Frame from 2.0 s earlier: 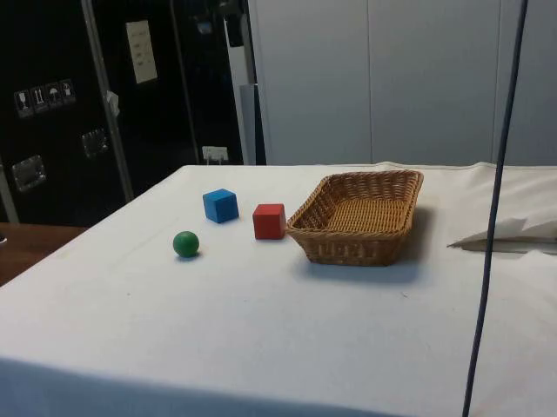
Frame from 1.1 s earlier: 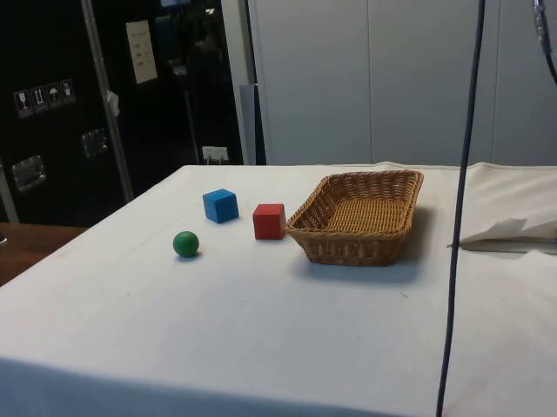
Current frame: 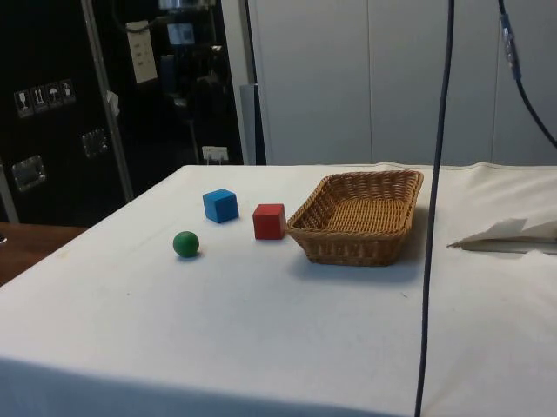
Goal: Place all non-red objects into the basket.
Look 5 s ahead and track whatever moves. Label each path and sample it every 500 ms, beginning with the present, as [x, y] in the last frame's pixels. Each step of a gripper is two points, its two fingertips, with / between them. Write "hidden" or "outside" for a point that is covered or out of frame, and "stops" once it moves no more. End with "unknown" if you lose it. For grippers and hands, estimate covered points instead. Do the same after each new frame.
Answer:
blue cube: [221, 206] [221, 206] [221, 206] [221, 206] [221, 206] [221, 206] [221, 206] [221, 206] [221, 206] [220, 203] [223, 188]
black two-finger gripper: [184, 116]/[222, 107] [187, 124]/[225, 114] [192, 136]/[230, 127] [197, 153]/[233, 142] [201, 170]/[237, 158] [202, 185]/[237, 172] [201, 197]/[237, 184] [200, 206]/[236, 193] [203, 213]/[234, 201] [208, 212]/[231, 202] [211, 197]/[235, 187]

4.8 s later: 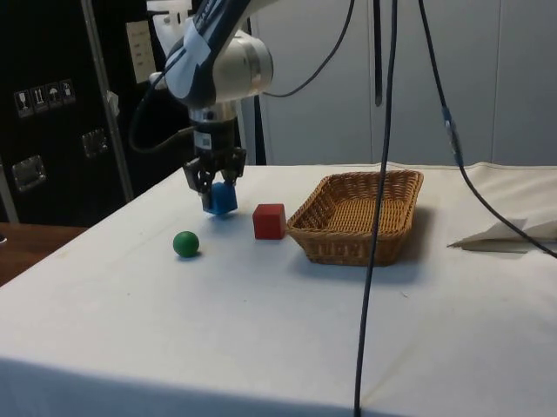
blue cube: [219, 198] [229, 173] [241, 151] [260, 132] [282, 119] [301, 117] [321, 127] [339, 141] [357, 158] [375, 179] [379, 194]
black two-finger gripper: [207, 208]/[231, 197] [217, 182]/[240, 172] [229, 159]/[253, 150] [248, 139]/[271, 131] [271, 126]/[292, 118] [291, 124]/[311, 116] [311, 135]/[331, 126] [330, 149]/[349, 139] [349, 167]/[367, 157] [367, 188]/[384, 177] [367, 197]/[387, 184]

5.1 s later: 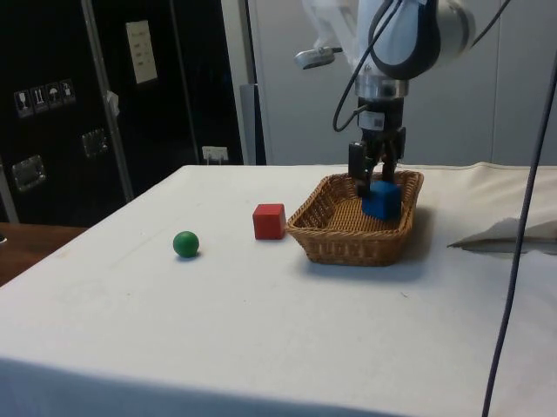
black two-finger gripper: [364, 196]/[388, 182] [357, 194]/[386, 180] [344, 187]/[372, 175] [319, 175]/[348, 164] [290, 177]/[322, 166] [261, 182]/[295, 169] [231, 189]/[266, 174] [201, 196]/[238, 180] [177, 207]/[215, 190] [165, 223]/[203, 206] [166, 236]/[199, 219]

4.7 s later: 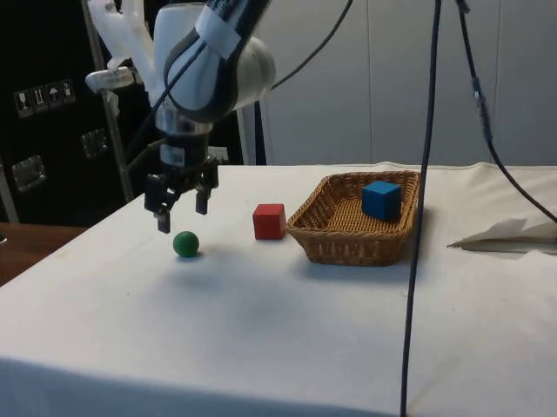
green ball: [185, 244] [185, 244] [185, 245] [184, 241] [183, 217] [194, 197] [213, 182] [234, 169] [260, 168] [287, 171] [314, 173]
black two-finger gripper: [164, 231]/[201, 213] [167, 239]/[198, 223] [170, 248]/[194, 233] [171, 250]/[191, 237] [170, 227]/[190, 214] [182, 207]/[201, 194] [201, 193]/[219, 180] [223, 179]/[240, 166] [250, 179]/[265, 165] [278, 182]/[291, 168] [307, 184]/[317, 171]

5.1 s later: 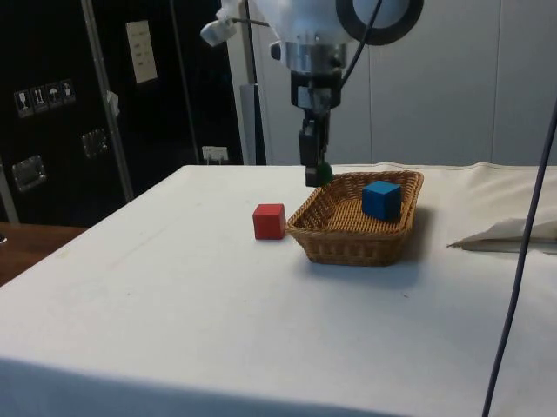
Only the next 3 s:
green ball: [319, 174] [331, 196] [342, 217] [350, 224] stops
black two-finger gripper: [312, 185]/[322, 171] [324, 203]/[331, 188] [335, 220]/[340, 206] [335, 216]/[340, 195] [324, 201]/[332, 180] [307, 190]/[316, 170] [285, 182]/[298, 161]

